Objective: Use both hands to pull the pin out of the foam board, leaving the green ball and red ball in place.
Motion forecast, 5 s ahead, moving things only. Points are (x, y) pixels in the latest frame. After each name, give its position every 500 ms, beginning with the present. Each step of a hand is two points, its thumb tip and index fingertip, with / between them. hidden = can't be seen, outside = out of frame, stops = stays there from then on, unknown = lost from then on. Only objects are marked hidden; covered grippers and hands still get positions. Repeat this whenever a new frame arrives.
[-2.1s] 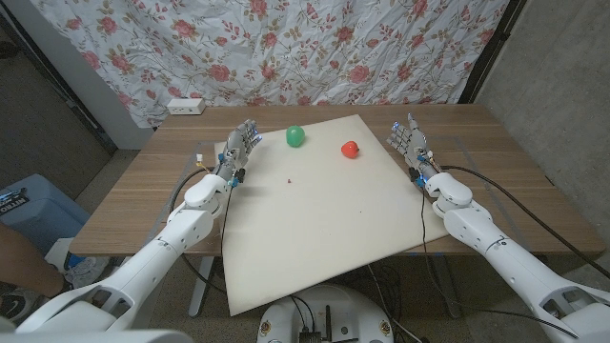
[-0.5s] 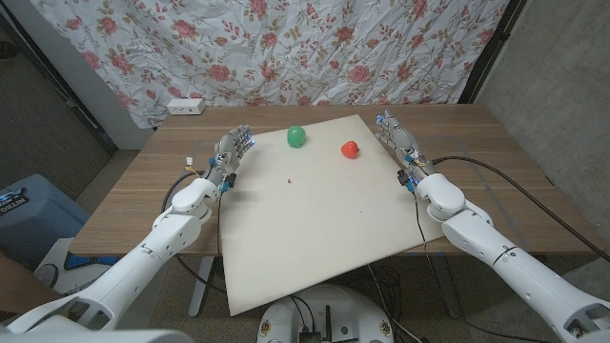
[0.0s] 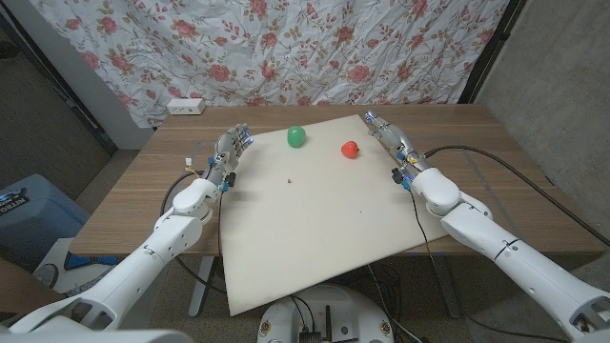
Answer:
right robot hand: (369, 111)/(367, 115) (355, 118)/(357, 116) (339, 128)/(348, 119) (324, 137)/(334, 120) (312, 145)/(321, 123) (303, 151)/(311, 128) (295, 157)/(301, 133) (291, 166)/(295, 143) (288, 175)/(290, 152) (287, 181)/(288, 158) (287, 184)/(288, 163)

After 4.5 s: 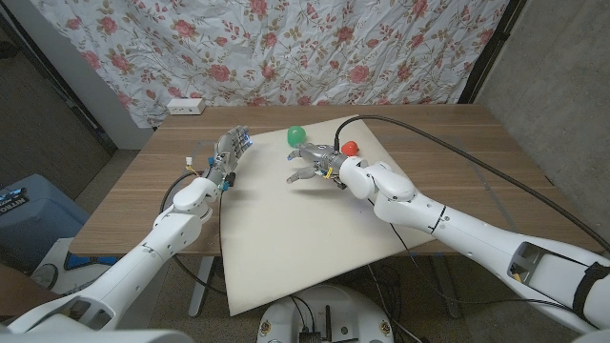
left robot hand: (245, 129)/(242, 126) (246, 130)/(243, 127) (247, 132)/(244, 129) (248, 133)/(245, 130) (249, 134)/(247, 131) (250, 135)/(248, 132) (251, 136)/(249, 133) (252, 137)/(249, 134) stops
right robot hand: (287, 181)/(288, 158) (287, 184)/(288, 163) (287, 186)/(288, 168) (287, 187)/(288, 172) (289, 187)/(288, 173) (289, 186)/(288, 174) (290, 185)/(288, 177) stops

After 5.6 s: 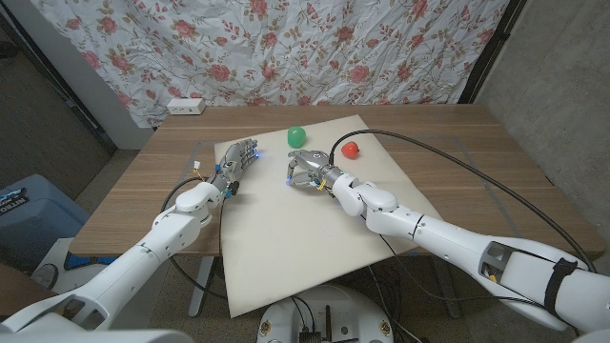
left robot hand: (254, 142)/(252, 139) (254, 143)/(252, 140) (255, 143)/(252, 141) (256, 141)/(256, 138) (256, 141)/(259, 136) (258, 147)/(261, 141) (260, 156)/(262, 147) (263, 167)/(266, 156) (265, 177)/(268, 166) (265, 187)/(269, 175) (265, 194)/(269, 181)

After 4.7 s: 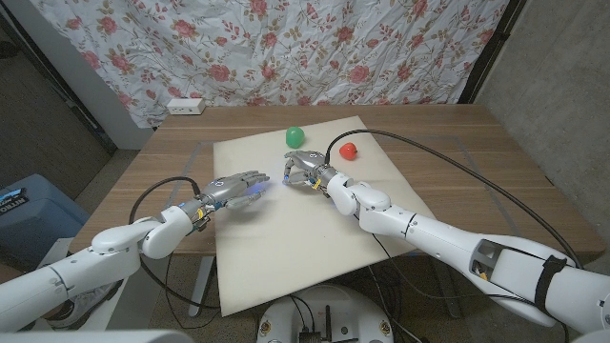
left robot hand: (265, 191)/(270, 178) (265, 196)/(269, 182) (265, 200)/(269, 187) stops

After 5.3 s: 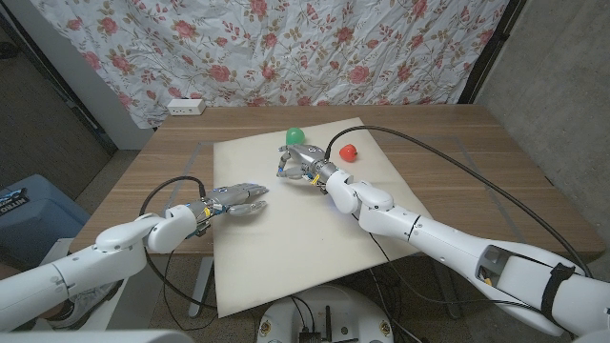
small push pin: (279, 175) (280, 171) (282, 169) (285, 167) (291, 165) (298, 166) (305, 168) (311, 170) (315, 172) (318, 173) (321, 175)
left robot hand: (266, 203)/(269, 191) (266, 202)/(269, 190) (265, 196)/(269, 185) (264, 189)/(267, 178) (260, 180)/(263, 169) (256, 172)/(258, 162) (252, 164)/(252, 155) (247, 156)/(247, 148) (242, 149)/(243, 143) (237, 143)/(238, 137) (234, 140)/(235, 134)
right robot hand: (279, 175)/(278, 173) (280, 171)/(280, 169) (281, 169)/(283, 167) (284, 167)/(286, 165) (290, 165)/(292, 163) (297, 166)/(298, 164) (305, 168)/(305, 166) (311, 170)/(310, 168) (316, 172)/(314, 170) (319, 173)/(317, 171) (322, 175)/(320, 173)

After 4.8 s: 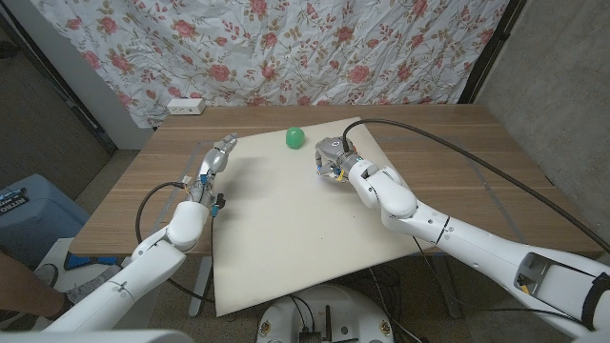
left robot hand: (235, 140)/(236, 134) (232, 140)/(234, 134) (233, 139)/(234, 134) (234, 138)/(236, 133) (236, 137)/(238, 132) (237, 135)/(240, 130) (238, 134)/(241, 128) (238, 132)/(240, 126) (237, 130)/(239, 123) (235, 127)/(238, 121) (234, 126)/(236, 120)
right robot hand: (320, 173)/(318, 171) (323, 176)/(321, 175) (322, 177)/(321, 175) (320, 177)/(319, 174) (317, 177)/(317, 172) (314, 177)/(316, 168) (312, 175)/(315, 163) (311, 172)/(315, 157) (309, 168)/(315, 150) (313, 161)/(319, 139) (320, 149)/(329, 131)

